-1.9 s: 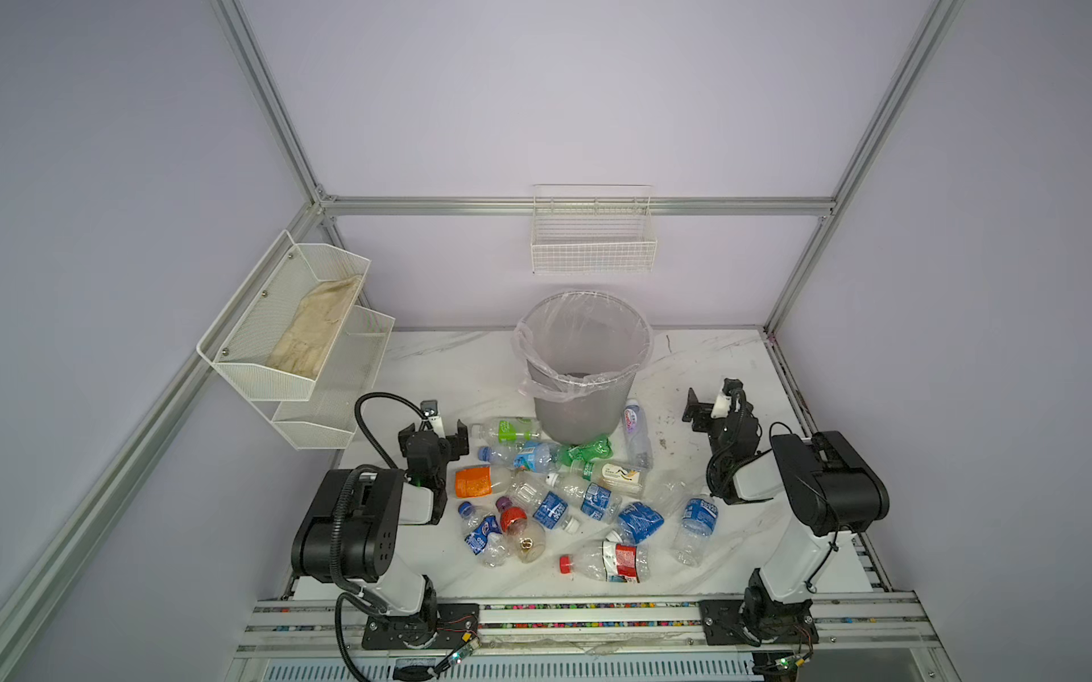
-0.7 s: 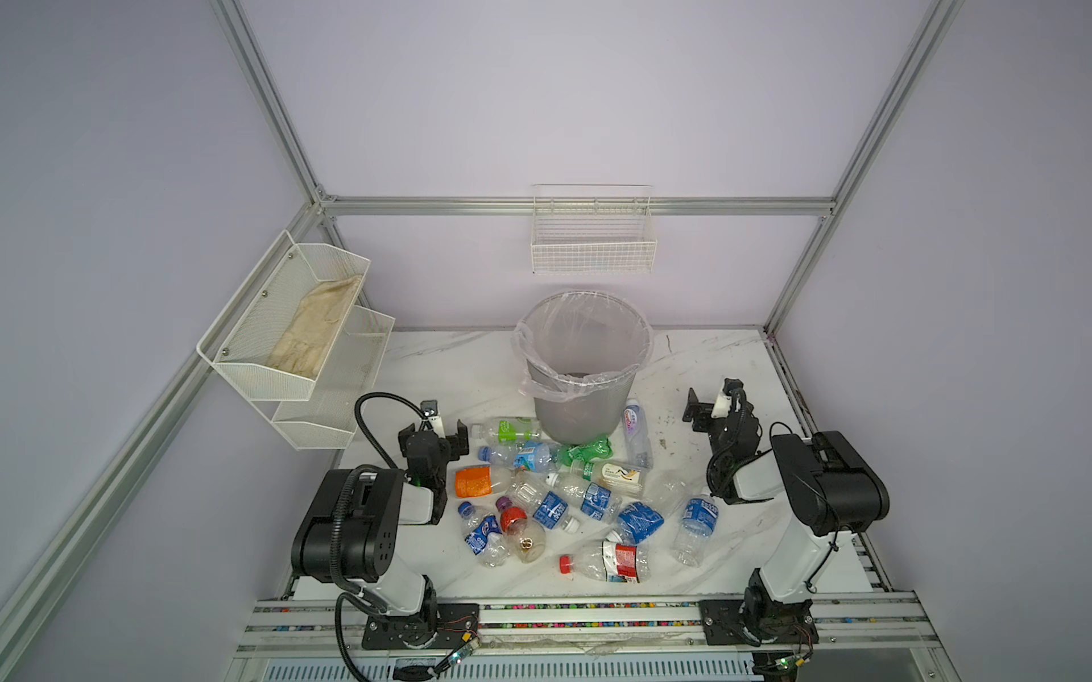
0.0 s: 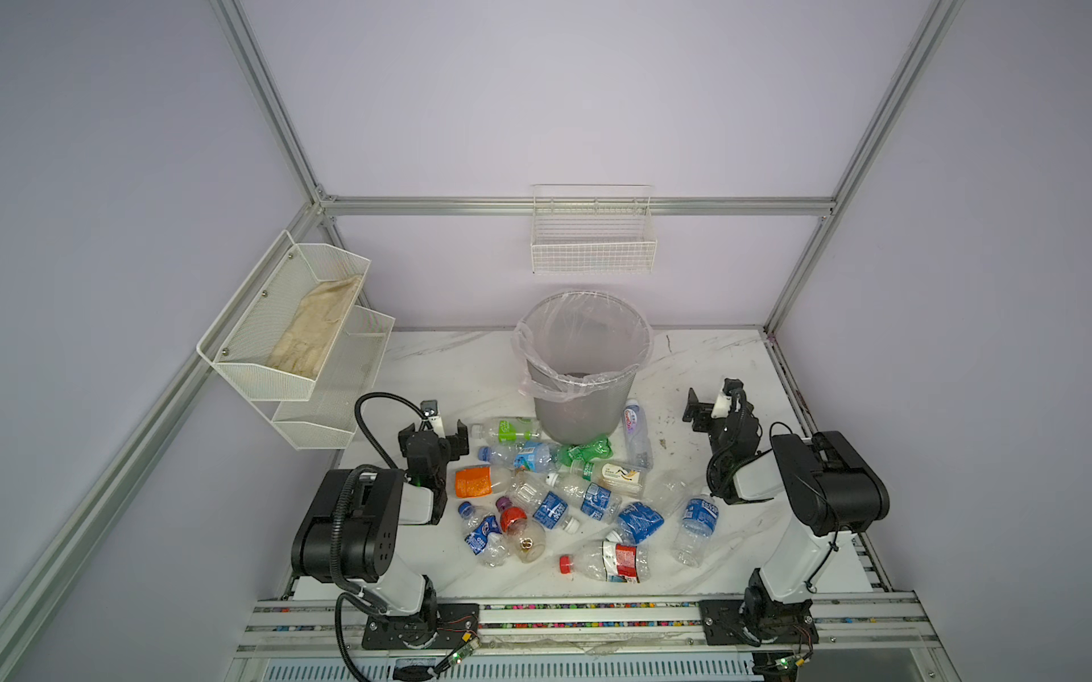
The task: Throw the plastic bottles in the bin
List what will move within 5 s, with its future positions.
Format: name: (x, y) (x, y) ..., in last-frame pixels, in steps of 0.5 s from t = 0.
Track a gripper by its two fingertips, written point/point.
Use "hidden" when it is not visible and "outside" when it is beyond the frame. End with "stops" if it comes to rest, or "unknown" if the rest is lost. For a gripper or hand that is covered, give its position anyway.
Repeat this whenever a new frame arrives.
robot's left gripper: (416, 424)/(458, 421) (416, 424)/(458, 421) (416, 424)/(458, 421) (416, 424)/(458, 421) (416, 424)/(458, 421) (413, 427)/(456, 423) (387, 393)/(437, 382) (392, 434)/(443, 423) (410, 447)/(460, 440) stops
robot's right gripper: (691, 390)/(730, 393) (691, 390)/(730, 393) (691, 390)/(730, 393) (691, 390)/(730, 393) (691, 390)/(730, 393) (691, 390)/(730, 393) (691, 390)/(730, 393) (690, 390)/(730, 393) (692, 390)/(732, 393) (732, 307)/(771, 329) (709, 414)/(741, 449)

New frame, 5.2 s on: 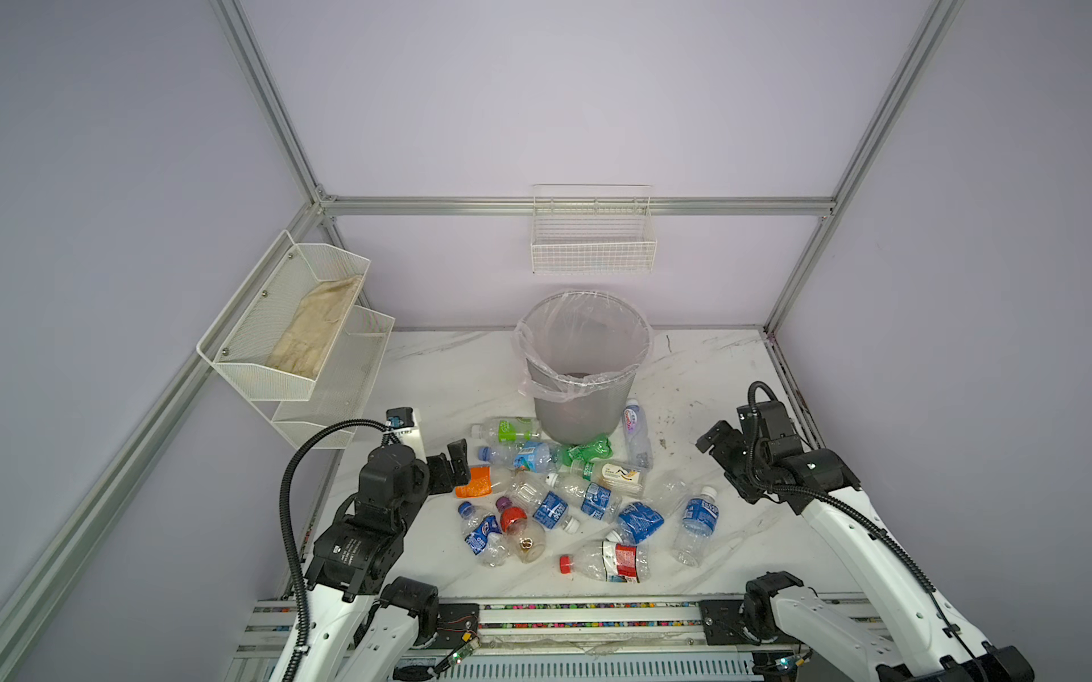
clear bottle with blue label and white cap: (696, 523) (696, 523) (696, 523) (692, 523) (690, 521) (696, 513) (710, 476) (702, 404) (656, 329) (594, 302) (572, 346)
robot's right gripper: (701, 440)/(733, 476) (690, 480)/(727, 512) (679, 511)/(716, 535) (674, 527)/(704, 546) (673, 531)/(697, 545) (676, 518)/(699, 534) (679, 486)/(702, 502) (670, 417)/(693, 427) (640, 322)/(666, 327) (577, 306)/(602, 307) (564, 316)/(610, 318)

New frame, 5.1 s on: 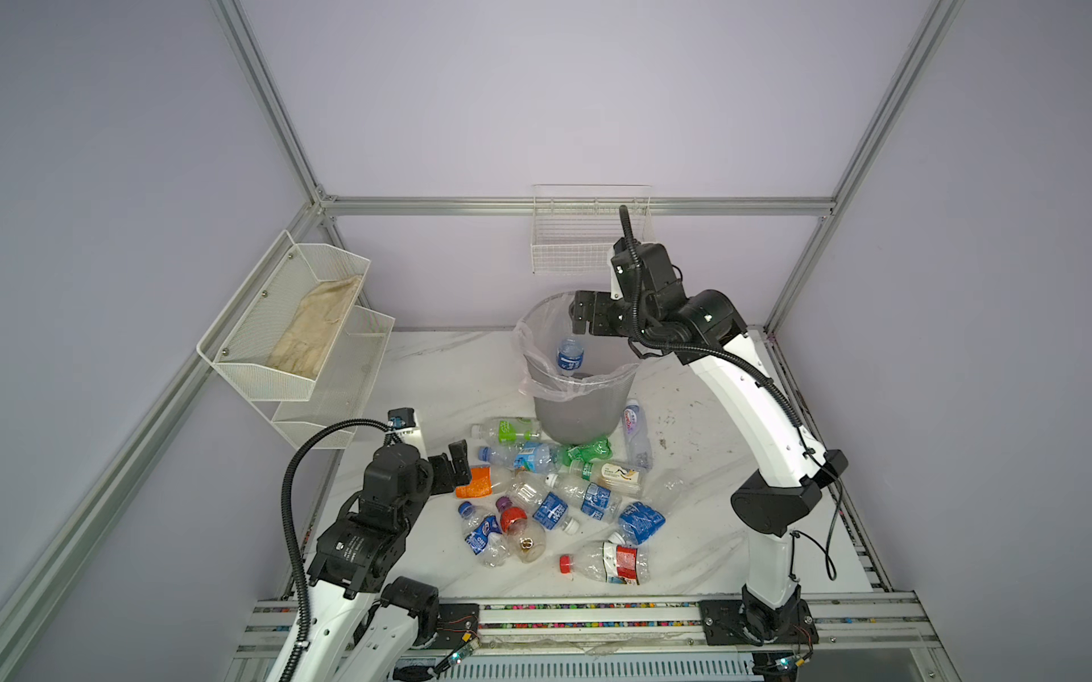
robot's left gripper: (415, 451)/(465, 443) (421, 452)/(470, 445) (444, 462)/(489, 453) (475, 492)/(518, 484) (516, 520)/(563, 528) (595, 524)/(634, 563) (616, 539)/(643, 589) (614, 538)/(637, 587) (611, 544)/(630, 587) (614, 550)/(627, 577) (619, 530)/(632, 557)
robot's right gripper: (570, 310)/(617, 313) (602, 328)/(649, 332) (629, 365)/(674, 373) (634, 387)/(678, 394) (633, 398)/(676, 405) (654, 390)/(695, 396) (655, 396)/(694, 398) (651, 405)/(690, 405) (651, 409)/(690, 408) (655, 408)/(694, 407) (661, 404)/(700, 406)

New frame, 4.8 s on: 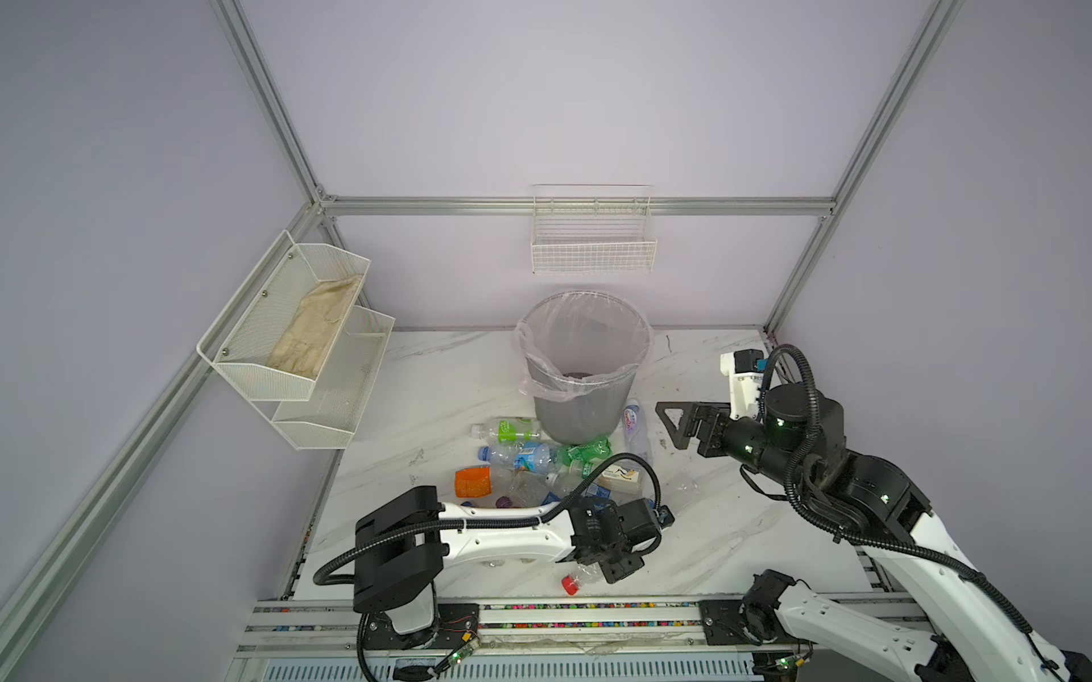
clear bottle with red label and red cap: (604, 563) (598, 535) (595, 440) (592, 382) (585, 380) stops
large clear bottle with blue label: (653, 510) (657, 510) (659, 510) (659, 510) (659, 510) (659, 510) (659, 510) (659, 510) (659, 510) (659, 510) (670, 491)
robot's left gripper: (619, 539)/(632, 565) (613, 514)/(627, 540) (607, 407)/(628, 428) (599, 302)/(622, 317) (579, 271)/(613, 285) (560, 264)/(612, 286) (534, 353)/(587, 383) (506, 436)/(556, 459) (512, 473)/(561, 493) (515, 488)/(564, 506) (513, 495)/(561, 513)
robot's right gripper: (657, 406)/(696, 407) (668, 400)/(708, 405) (668, 410)/(707, 418) (668, 427)/(705, 434) (665, 430)/(702, 437) (664, 430)/(701, 439) (662, 433)/(701, 459) (658, 463)/(697, 496) (653, 479)/(690, 510) (656, 490)/(689, 519) (656, 499)/(681, 520)

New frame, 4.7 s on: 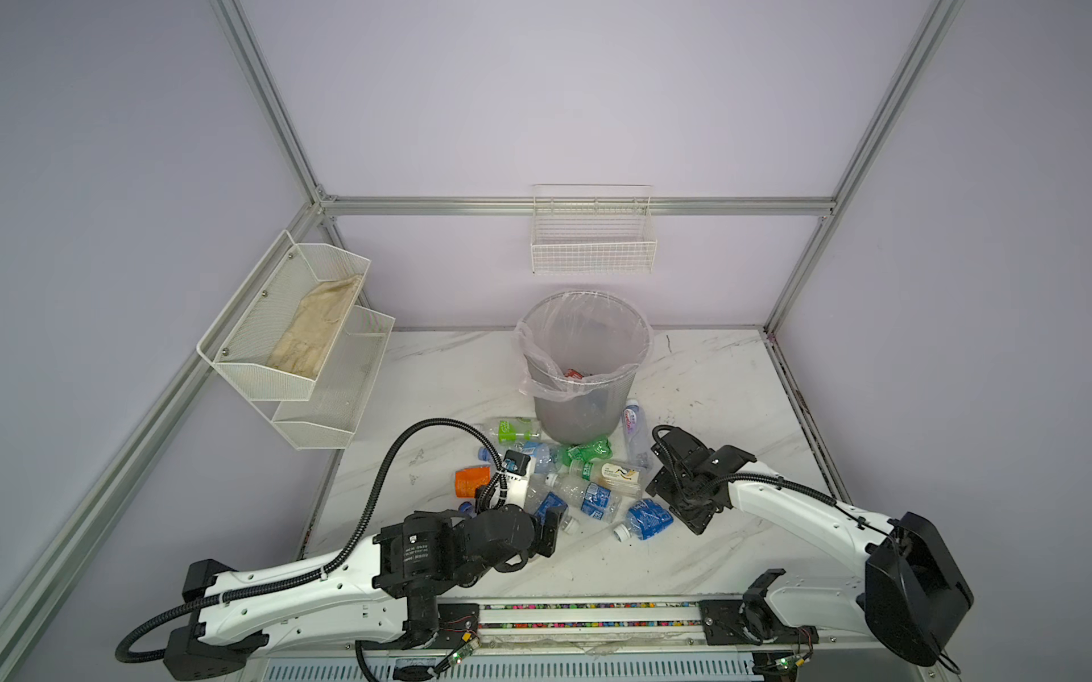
large clear bottle with blue label: (659, 510) (678, 478) (698, 446) (710, 405) (691, 325) (633, 303) (588, 377) (580, 396) stops
robot's left gripper: (514, 491)/(563, 509) (513, 495)/(561, 512) (513, 495)/(561, 513) (512, 496)/(559, 512) (505, 499)/(552, 513) (501, 501)/(548, 515) (499, 503)/(546, 516) (499, 507)/(545, 514) (500, 520)/(544, 518) (511, 528)/(549, 525) (511, 535)/(543, 530)
robot's right gripper: (656, 493)/(686, 520) (659, 501)/(675, 515) (675, 487)/(685, 497) (719, 383)/(728, 390) (687, 306)/(699, 311) (632, 282)/(644, 285) (601, 307)/(649, 313) (633, 349)/(680, 353) (639, 390)/(683, 395) (643, 413)/(685, 420) (646, 422)/(687, 432)

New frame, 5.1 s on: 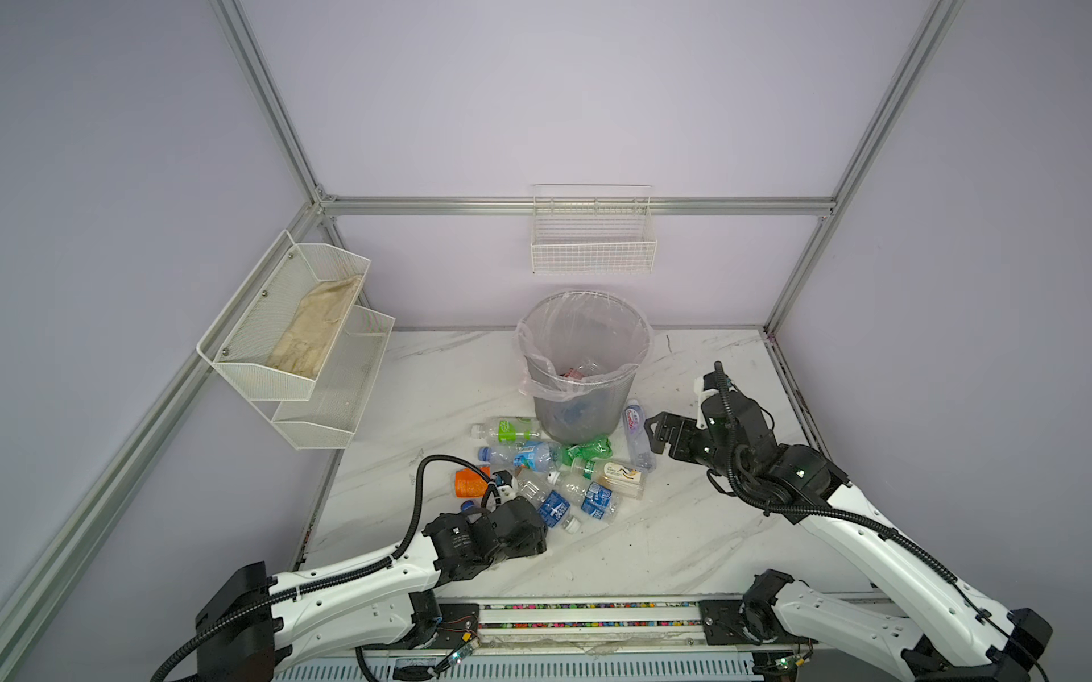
bottle with purple cap and red band: hidden hidden hidden hidden (521, 443) (550, 370) (577, 341) (572, 367) (572, 376) stops
robot's left gripper: (512, 533)/(544, 528) (516, 534)/(547, 528) (510, 535)/(535, 531) (498, 516)/(524, 513) (509, 450)/(538, 454) (543, 381)/(573, 394) (581, 322)/(608, 332) (565, 327)/(613, 342) (524, 343)/(579, 359) (483, 432)/(533, 443) (475, 477)/(521, 480)
robot's right gripper: (646, 423)/(687, 433) (645, 428)/(685, 438) (646, 429)/(687, 440) (650, 432)/(690, 444) (654, 434)/(694, 445) (656, 434)/(696, 446) (658, 435)/(698, 447) (663, 432)/(703, 445) (651, 430)/(694, 435) (635, 437)/(678, 428) (611, 460)/(648, 445)

